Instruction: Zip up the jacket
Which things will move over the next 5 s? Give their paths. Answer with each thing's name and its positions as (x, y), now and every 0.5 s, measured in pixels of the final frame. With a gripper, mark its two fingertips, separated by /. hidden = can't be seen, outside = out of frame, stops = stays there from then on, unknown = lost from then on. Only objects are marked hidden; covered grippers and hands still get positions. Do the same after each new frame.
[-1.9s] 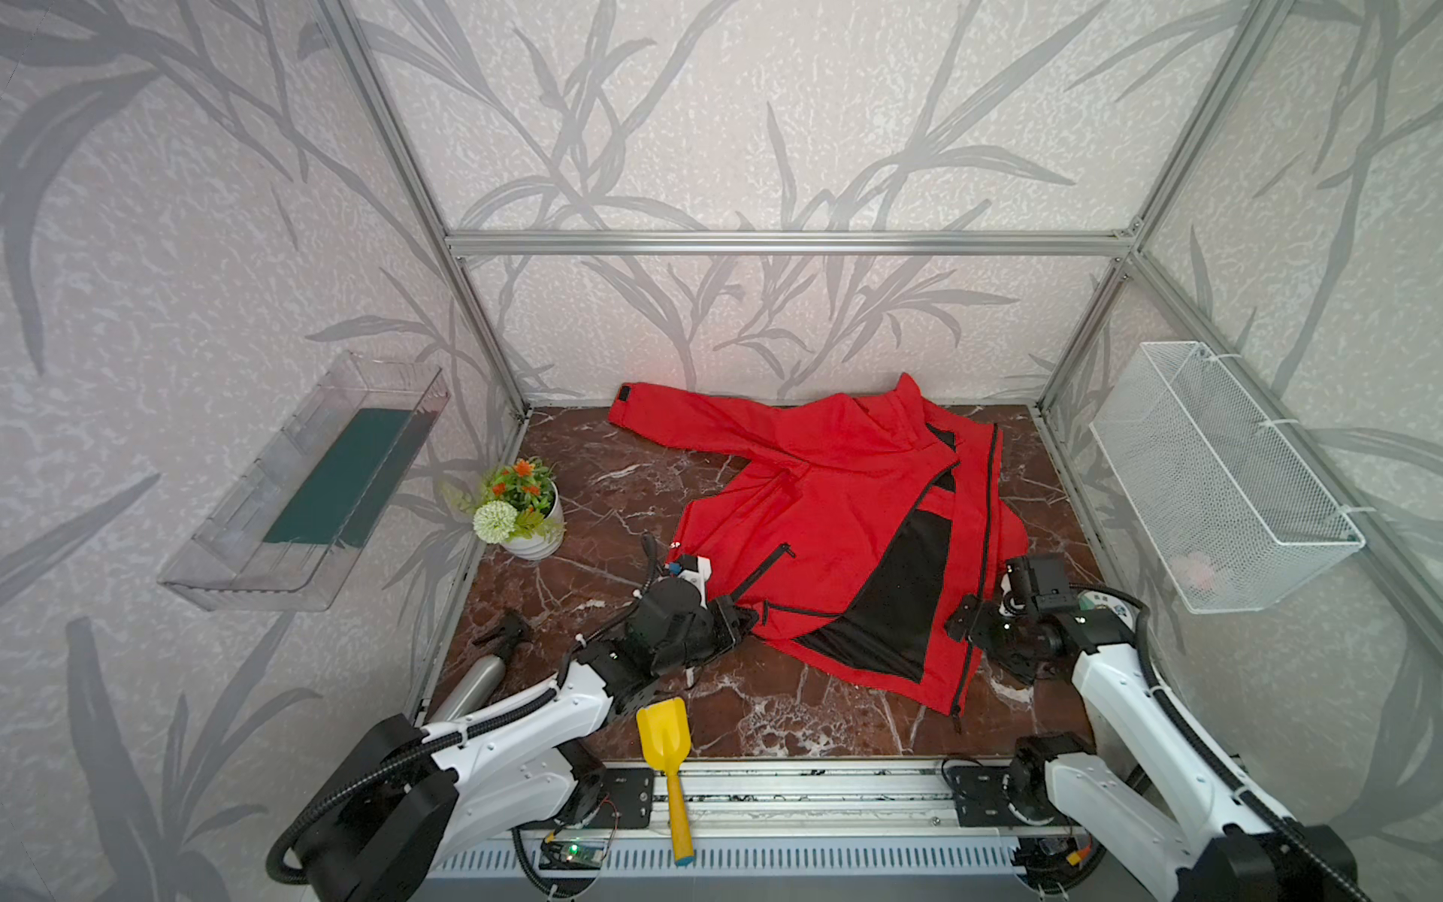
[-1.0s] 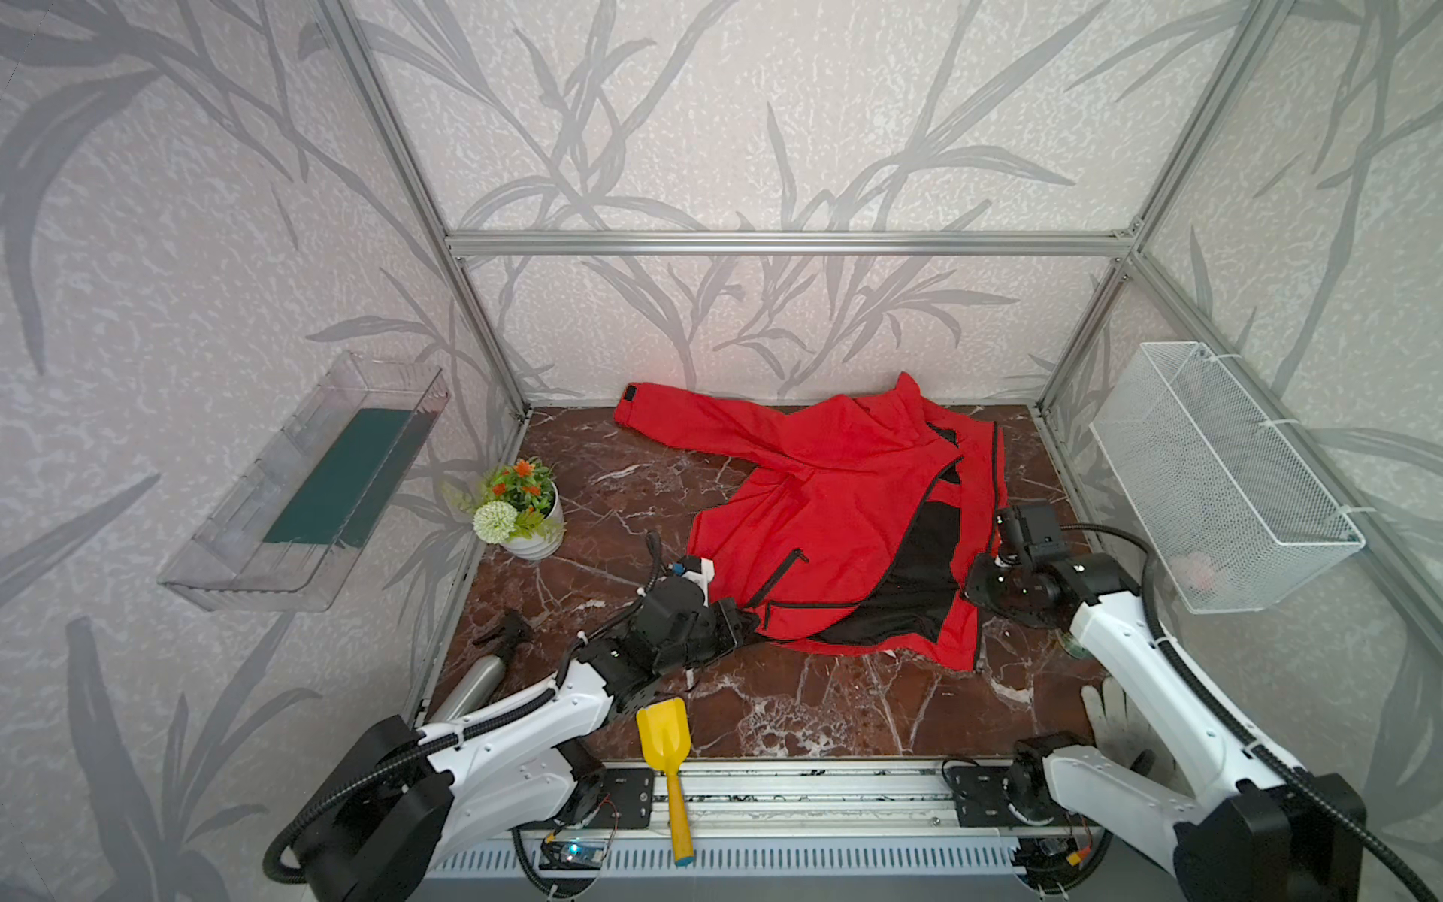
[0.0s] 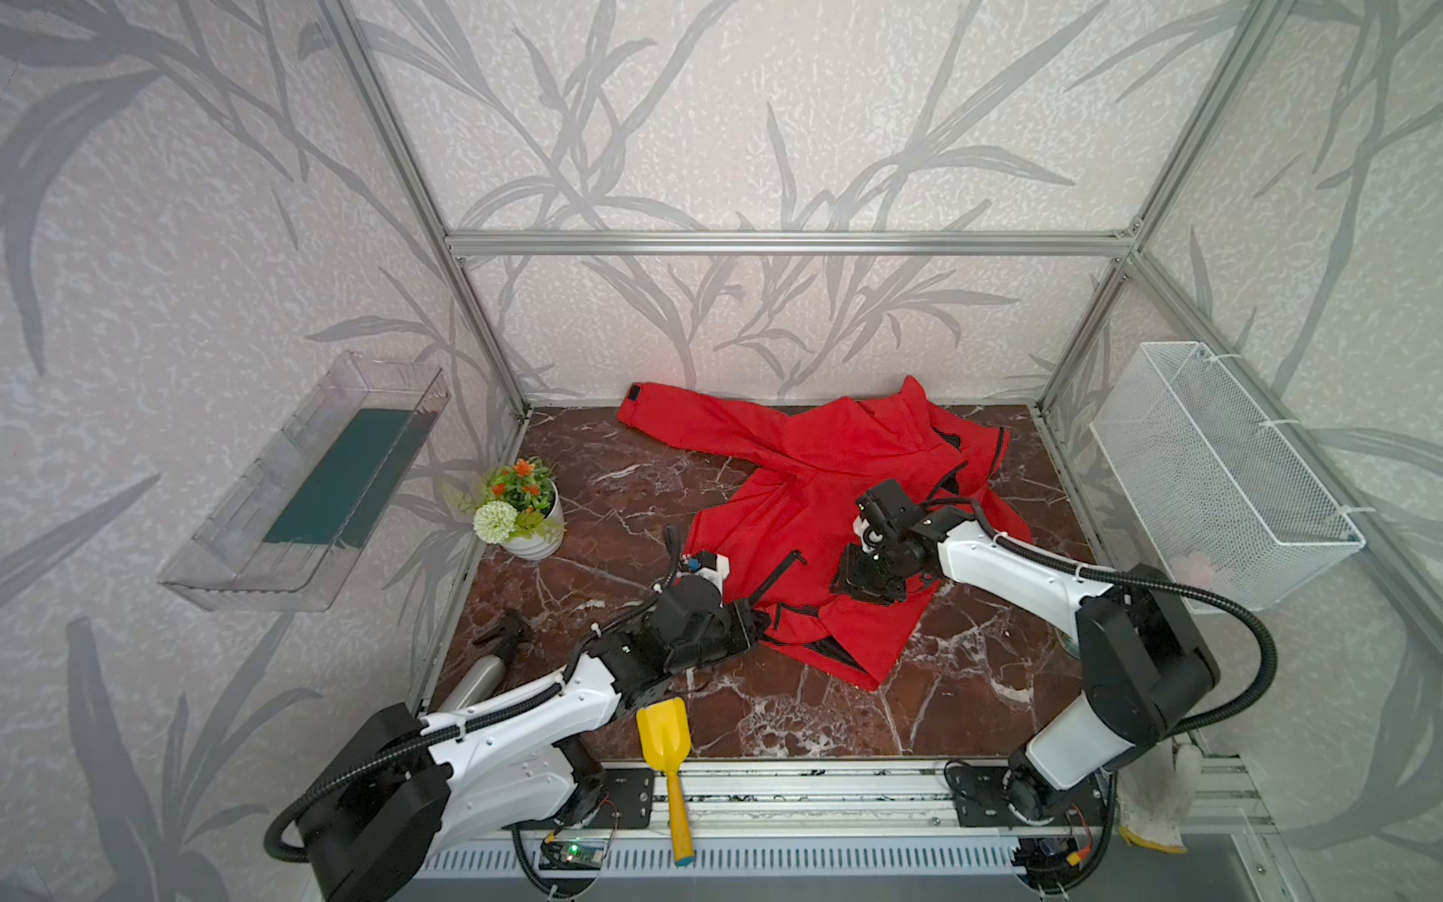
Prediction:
right gripper: (837, 582)/(839, 591) (829, 602)/(828, 611) (806, 609)/(804, 618) (812, 607)/(809, 616) (822, 609)/(820, 618) (829, 614)/(827, 623) (832, 617)/(830, 626) (833, 615)/(831, 624) (828, 612)/(826, 621) (827, 613)/(825, 622) (855, 636)/(852, 645)

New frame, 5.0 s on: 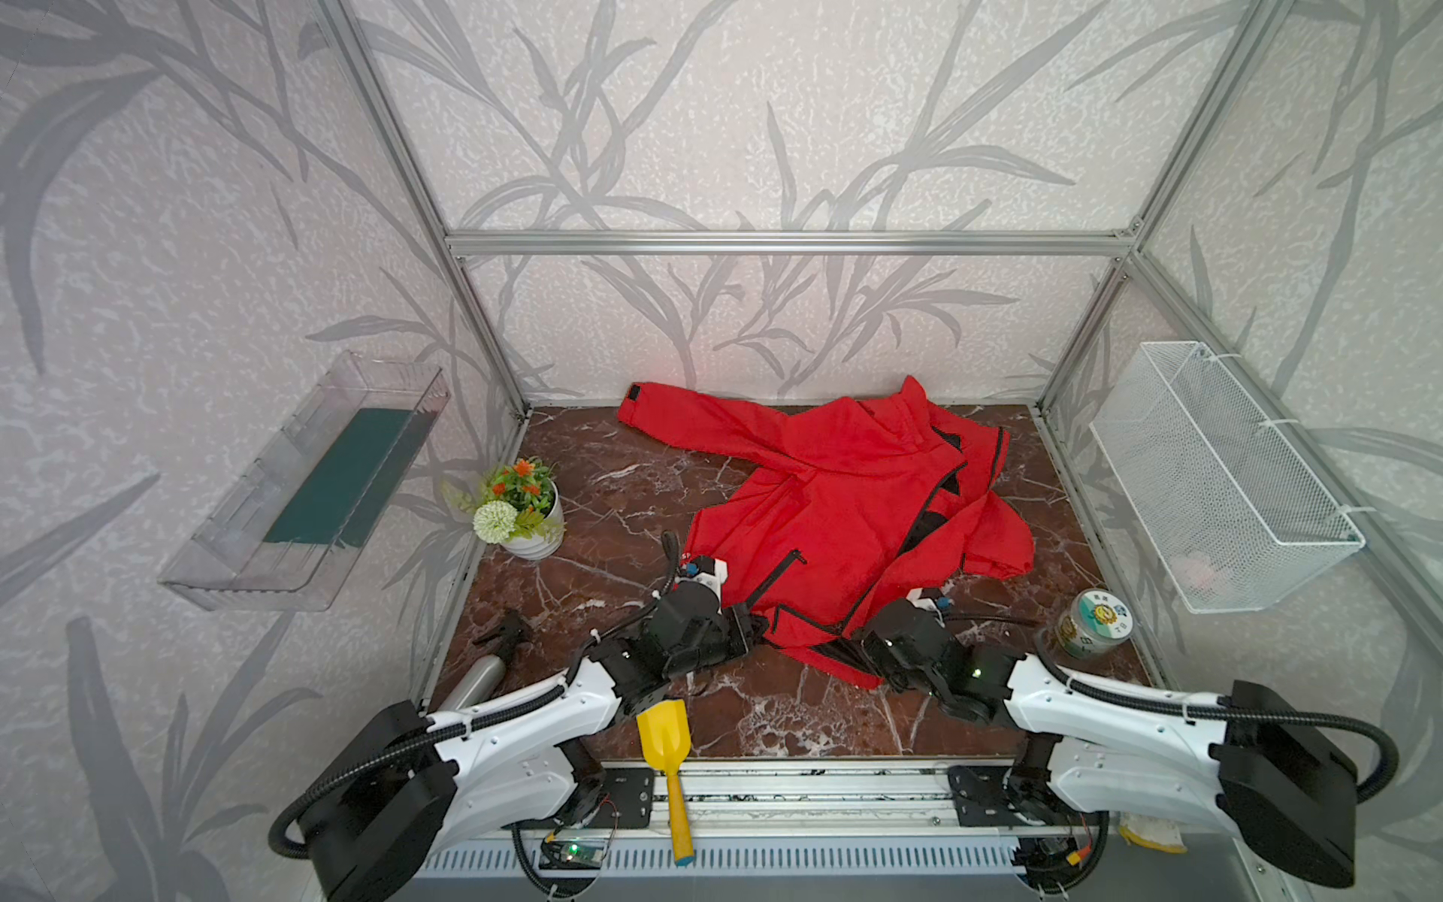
left gripper: (764, 618)/(769, 627) (767, 622)/(771, 631) (771, 622)/(776, 631) (771, 622)/(776, 631) (771, 622)/(776, 631) (769, 622)/(773, 631) (769, 620)/(773, 629) (767, 620)/(772, 629) (782, 592)/(787, 600) (808, 545)/(813, 552) (834, 497)/(839, 504)
right gripper: (855, 636)/(852, 645) (866, 643)/(863, 652) (874, 649)/(872, 658) (872, 648)/(870, 657) (868, 643)/(866, 652) (861, 638)/(859, 647) (857, 634)/(855, 643) (860, 632)/(858, 641) (867, 608)/(864, 616) (876, 568)/(873, 576) (886, 529)/(882, 536)

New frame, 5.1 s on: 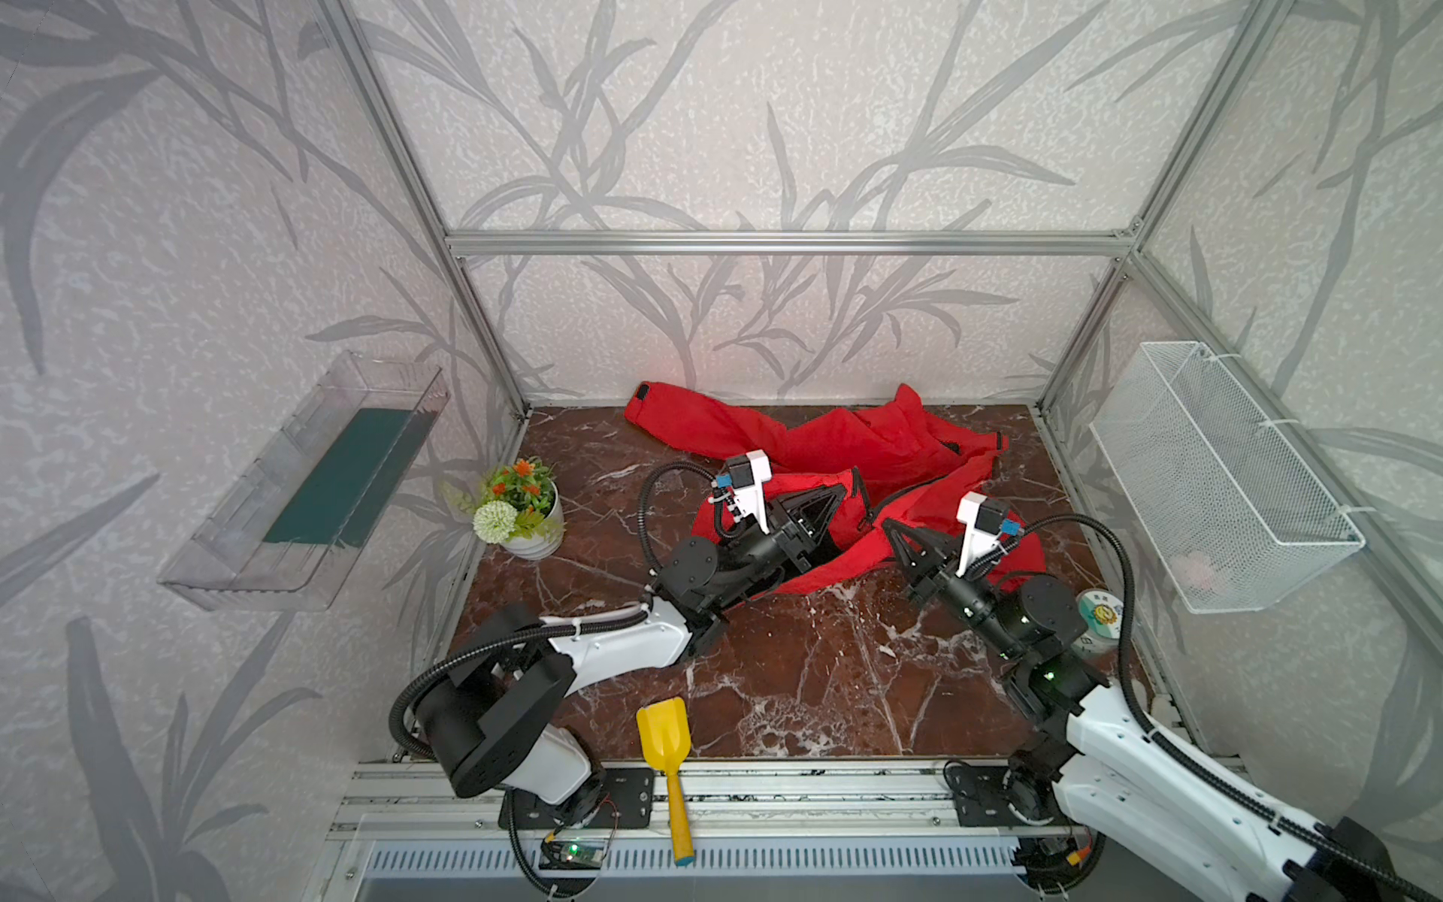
left gripper: (841, 485)/(845, 492) (837, 453)/(842, 460) (827, 432)/(831, 439) stops
right gripper: (888, 519)/(884, 525) (882, 481)/(878, 488) (882, 459)/(878, 466) (878, 454)/(874, 461) (874, 451)/(869, 458) (869, 449)/(864, 456) (868, 447)/(863, 454) (868, 443)/(863, 450) stops

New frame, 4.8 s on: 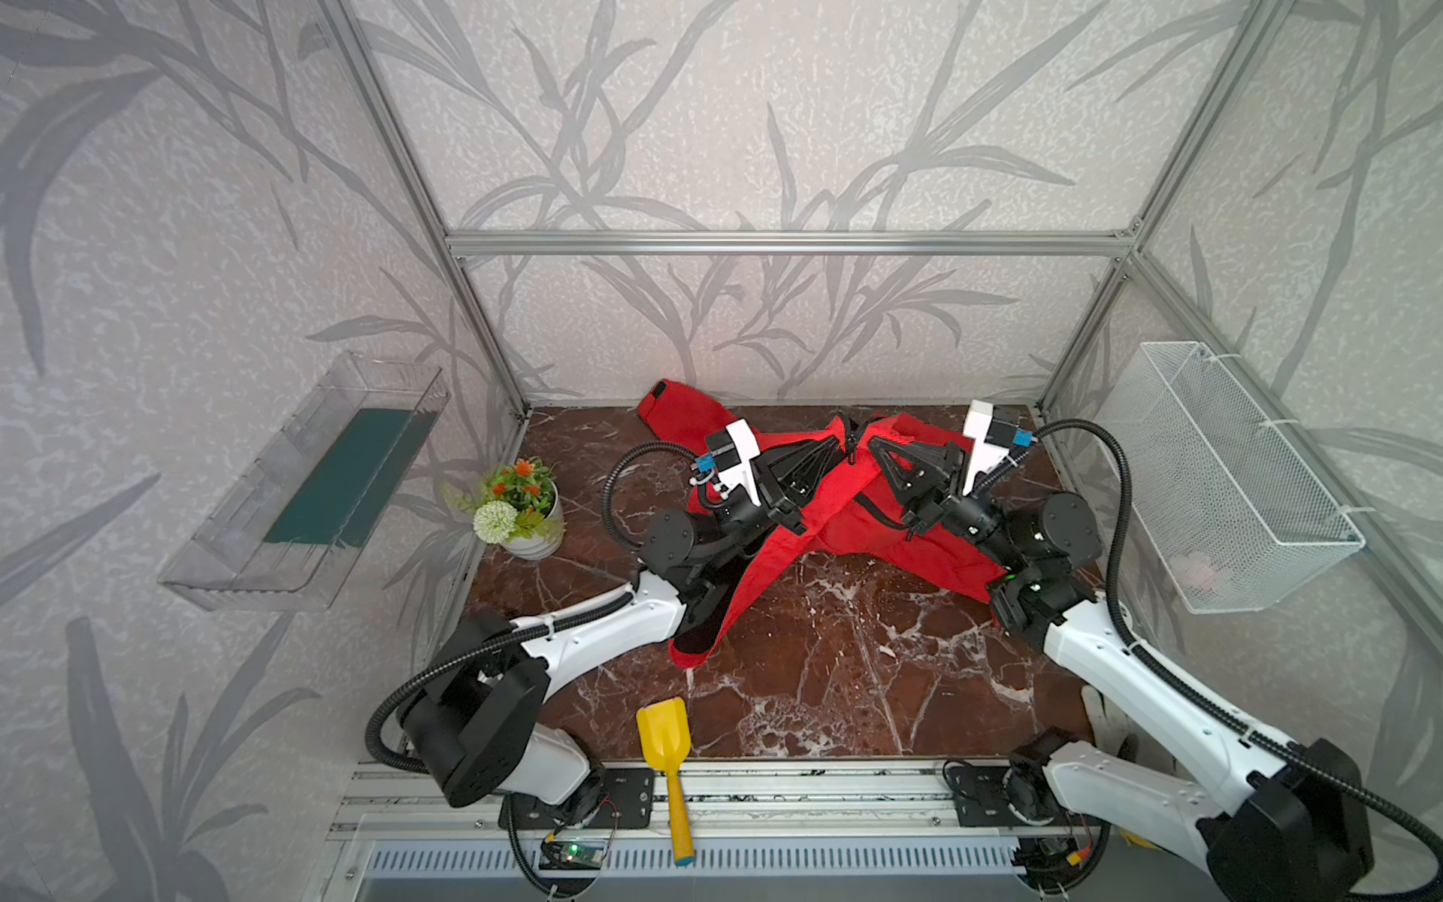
red jacket: (823, 498) (820, 499) (816, 501) (811, 502) (811, 508) (816, 518) (827, 535) stops
left gripper: (837, 435)/(841, 442) (833, 436)/(838, 443) (830, 437)/(834, 444) (825, 440)/(829, 446) (824, 444)/(829, 451) (831, 453)/(835, 460) (838, 485)/(842, 492) (844, 497)/(849, 504) (845, 502)/(850, 509) (839, 507)/(844, 513) (832, 509)/(837, 516)
right gripper: (870, 435)/(866, 442) (867, 433)/(862, 440) (863, 431)/(859, 437) (854, 423)/(849, 430) (854, 430)/(850, 437) (860, 440)/(856, 447) (865, 477)/(860, 484) (873, 494)/(868, 501) (884, 492)/(879, 508) stops

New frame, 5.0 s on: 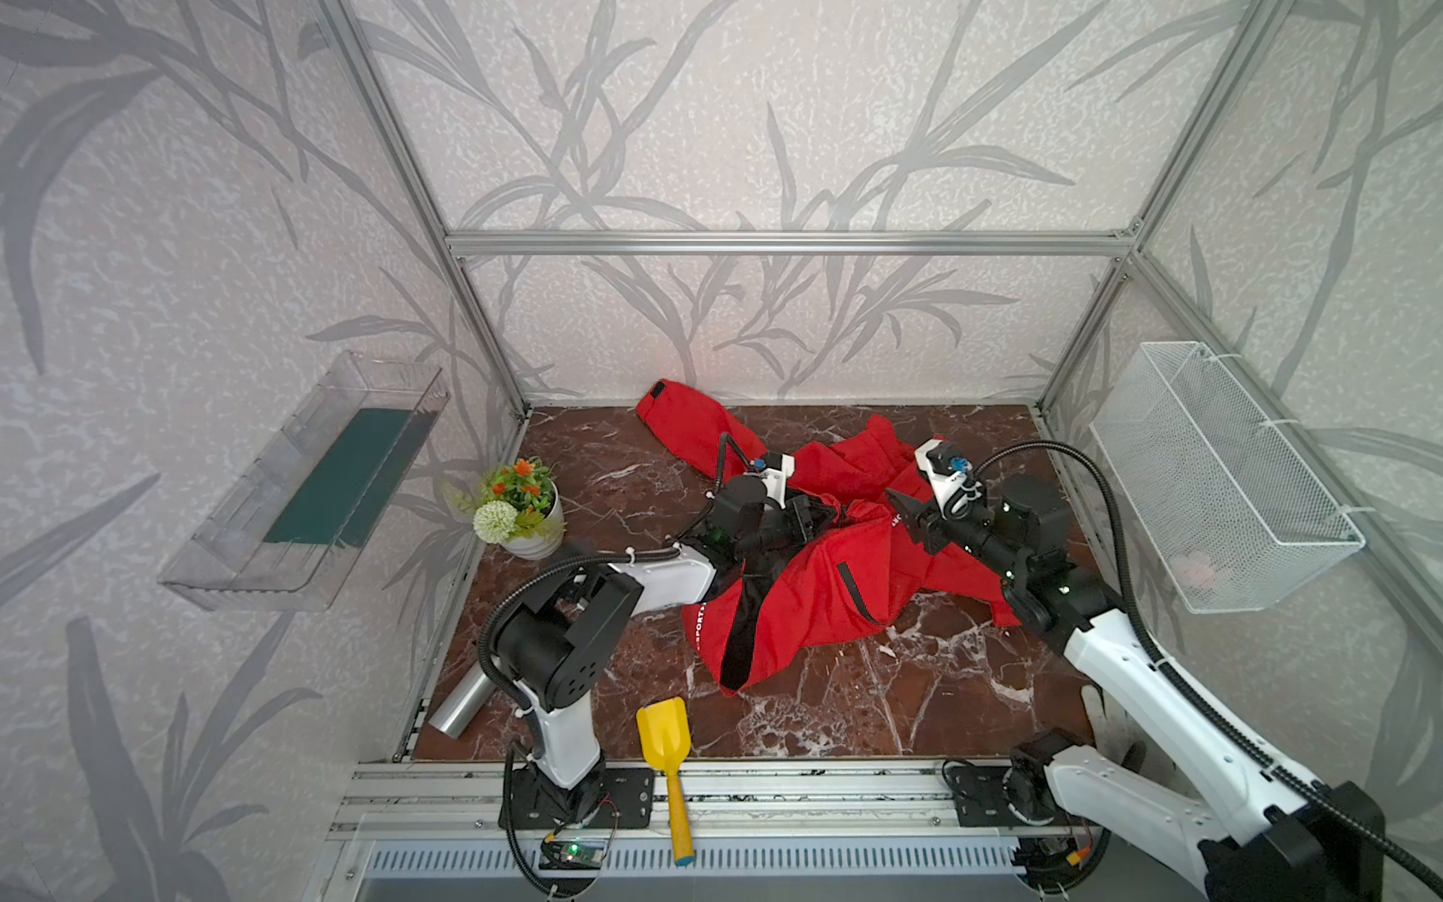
right gripper: (893, 485)/(888, 505) (877, 483)/(872, 509) (860, 487)/(857, 515) (842, 498)/(844, 523) (837, 498)/(839, 519) (835, 500)/(837, 513) (834, 501)/(837, 508) (834, 499)/(835, 506) (837, 494)/(836, 501) stops

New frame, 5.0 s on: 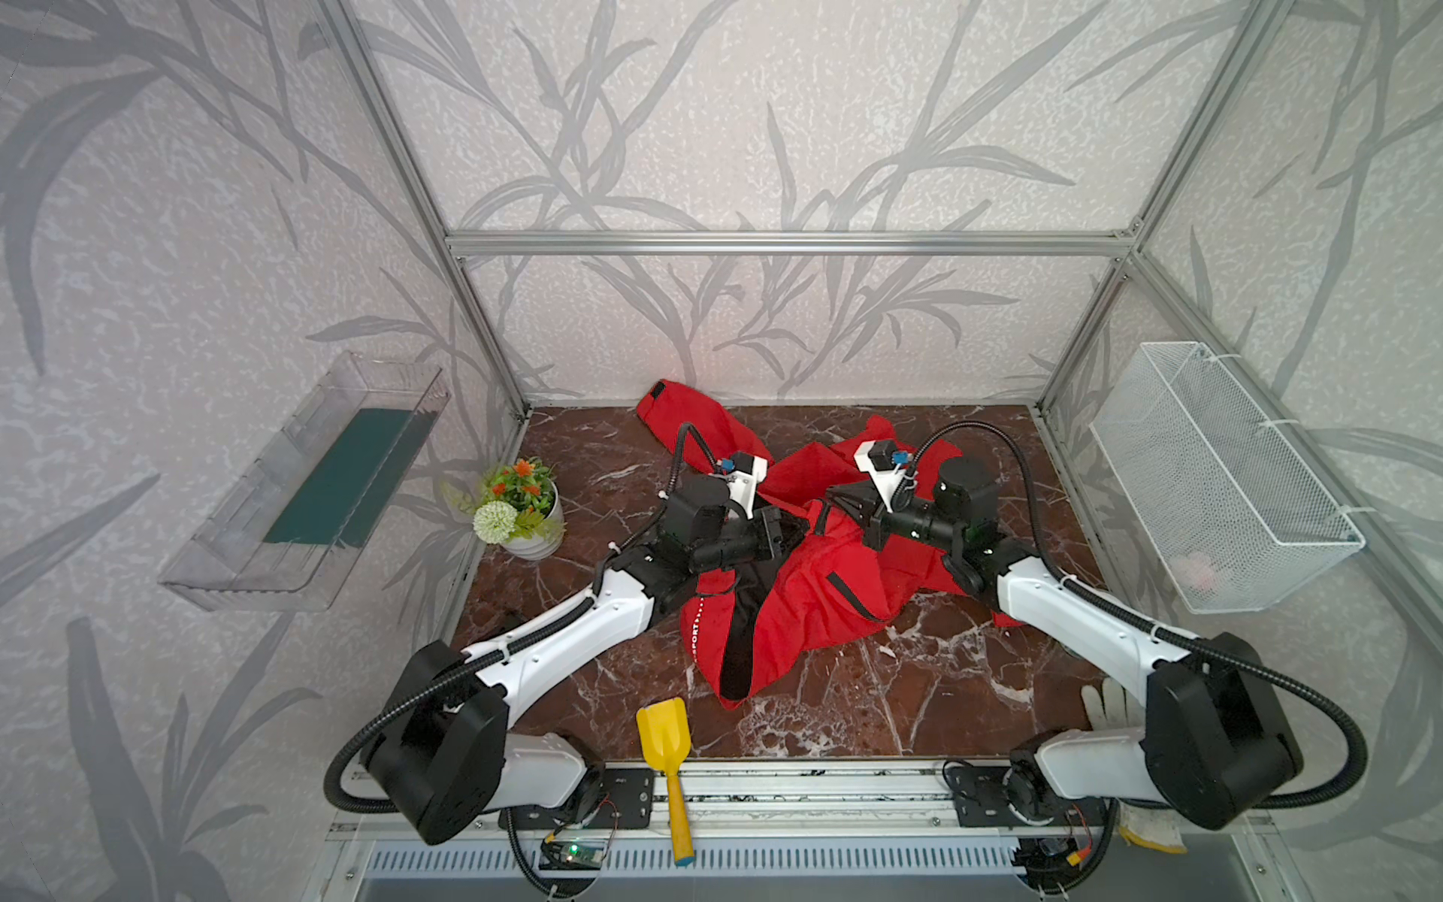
red jacket: (821, 541) (822, 506) (814, 471) (833, 486) (846, 528) (833, 527) (814, 514) (808, 514) (804, 527) (799, 539) (800, 541)
left gripper: (805, 523)/(809, 530) (737, 463)/(739, 471) (668, 410)/(668, 419) (645, 450)/(645, 459) (635, 504)/(635, 513) (627, 522)/(627, 531) (618, 531)/(618, 540) (615, 540)/(615, 551) (610, 545)/(610, 566) (605, 549)/(605, 581) (721, 547)/(711, 575)
right gripper: (830, 489)/(827, 496) (855, 413)/(853, 421) (885, 354)/(883, 363) (933, 401)/(930, 410) (962, 478)/(960, 487) (972, 503)/(970, 512) (979, 515)/(976, 524) (990, 552)/(988, 561) (1002, 571)/(999, 581) (1014, 589)/(1010, 600) (947, 557)/(946, 584)

